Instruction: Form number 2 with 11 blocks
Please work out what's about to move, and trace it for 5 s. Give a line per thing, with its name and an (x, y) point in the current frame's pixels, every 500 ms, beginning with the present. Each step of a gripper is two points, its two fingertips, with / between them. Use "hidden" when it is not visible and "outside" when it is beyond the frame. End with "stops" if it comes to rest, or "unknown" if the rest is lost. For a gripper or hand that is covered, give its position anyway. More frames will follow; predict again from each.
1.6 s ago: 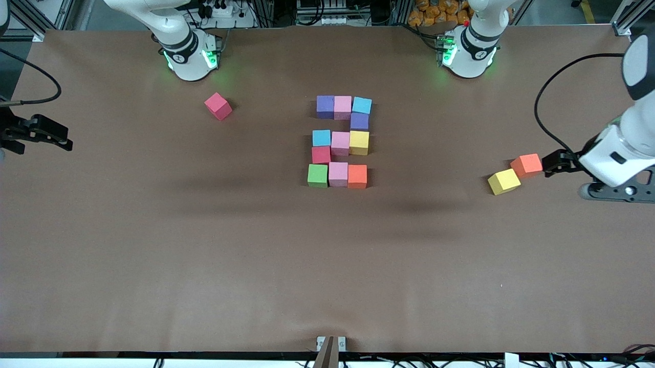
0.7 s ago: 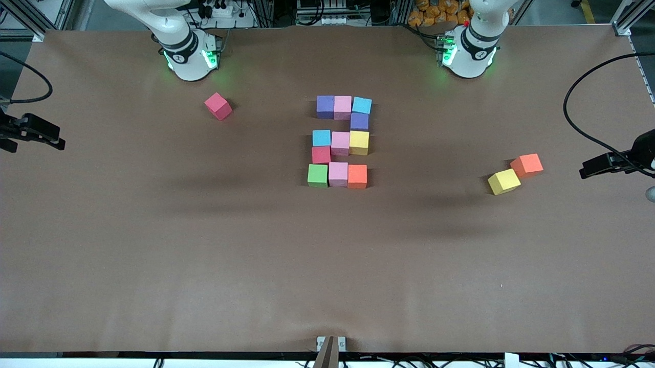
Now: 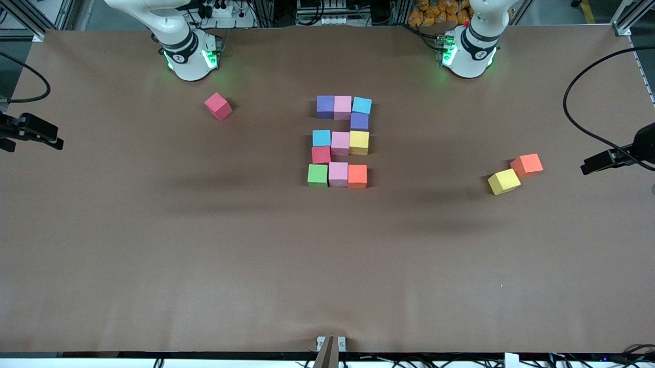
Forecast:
robot's left gripper: (584, 171)/(623, 162) (568, 169)/(605, 159) (544, 168)/(578, 159) (523, 173)/(554, 166) (514, 177)/(541, 170) (503, 181)/(528, 174) (498, 184)/(522, 177) stops

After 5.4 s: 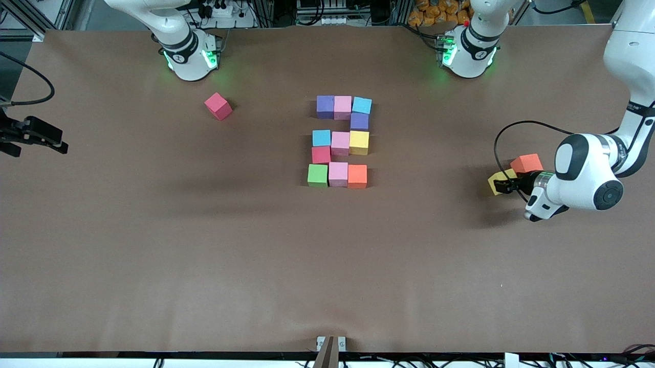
yellow block: (504, 182) (502, 182) (496, 184) (487, 185) (488, 186) (501, 190) (509, 190) stops
robot's left gripper: (496, 183)/(518, 176) (497, 183)/(512, 177) (489, 184)/(504, 179) (480, 185)/(496, 180) (482, 186)/(498, 181) (498, 188)/(517, 181) (514, 203)/(544, 191) (556, 185)/(593, 169) (578, 171)/(619, 156) (586, 140)/(631, 129) (556, 127)/(601, 125)
robot's right gripper: (22, 153)/(66, 150) (23, 153)/(67, 150) (23, 153)/(67, 150) (24, 153)/(67, 150) (24, 153)/(67, 150) (24, 154)/(67, 151) (22, 154)/(66, 152) (22, 155)/(65, 152) (21, 155)/(65, 152) (10, 155)/(54, 154) (5, 158)/(50, 156)

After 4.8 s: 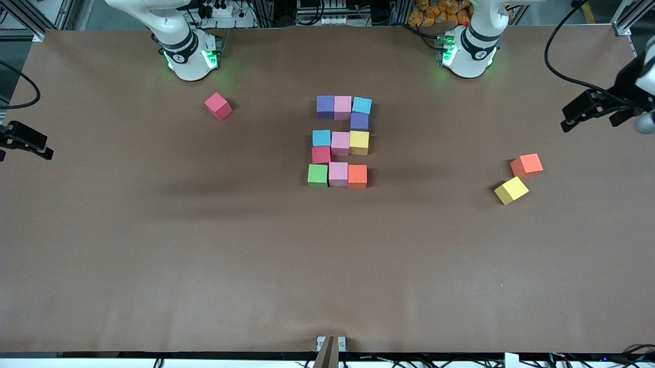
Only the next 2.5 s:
robot's left gripper: (565, 130)/(610, 124) (553, 126)/(598, 126) (553, 127)/(597, 127) (551, 129)/(595, 129) (552, 130)/(596, 130) (557, 131)/(600, 130)
robot's right gripper: (6, 157)/(51, 156) outside/(44, 157) (5, 165)/(56, 162) (5, 168)/(56, 166) (8, 171)/(58, 169) outside/(49, 169)

